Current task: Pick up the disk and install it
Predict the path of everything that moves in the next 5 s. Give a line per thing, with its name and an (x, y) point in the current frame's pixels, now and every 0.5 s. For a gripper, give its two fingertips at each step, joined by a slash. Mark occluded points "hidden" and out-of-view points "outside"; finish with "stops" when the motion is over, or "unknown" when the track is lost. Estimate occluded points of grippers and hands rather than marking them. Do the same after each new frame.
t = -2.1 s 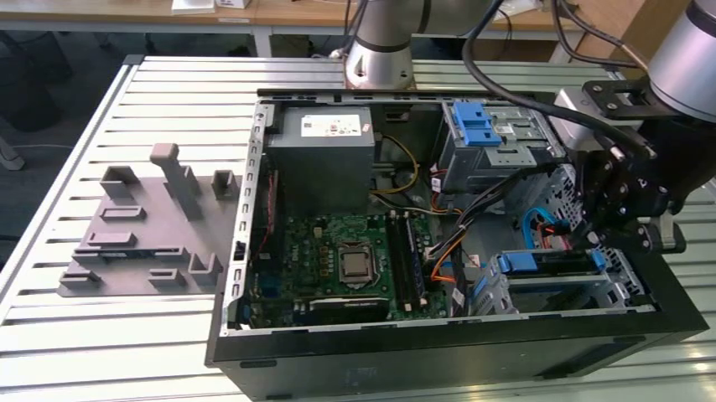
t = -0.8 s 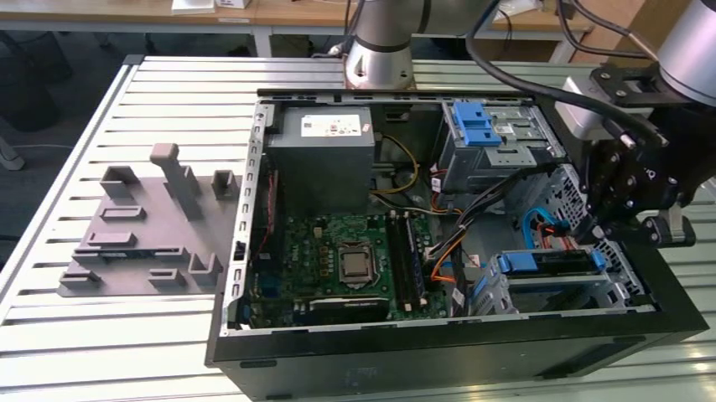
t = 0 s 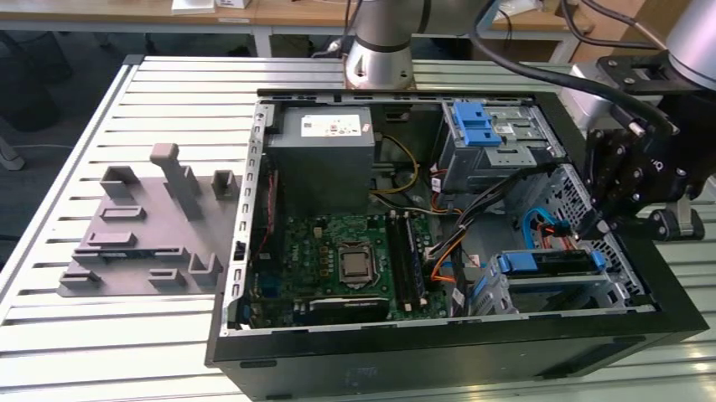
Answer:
gripper: (591, 233)/(591, 234) (590, 231)/(590, 232) (585, 231)/(585, 232) (578, 231)/(578, 232) (572, 228)/(572, 228) (570, 224)/(570, 224) (567, 223)/(569, 226) (561, 215)/(570, 231) (559, 217)/(567, 233) (558, 219)/(566, 234) (559, 225)/(562, 230)

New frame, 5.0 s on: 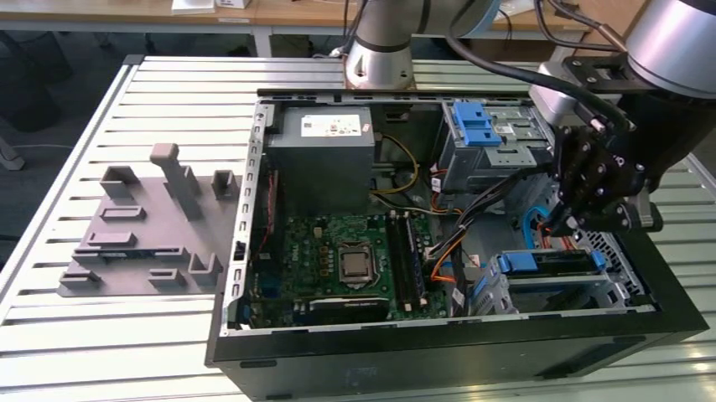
black power connector with colored wires: (553, 229) (553, 229) (553, 231) (554, 234) (554, 237) (554, 240) (554, 244) hidden hidden hidden hidden
gripper: (559, 225)/(562, 230) (557, 226)/(560, 231) (557, 229)/(559, 234) (558, 233)/(560, 238) (558, 236)/(560, 241) (558, 240)/(561, 245) (557, 243)/(559, 248) stops

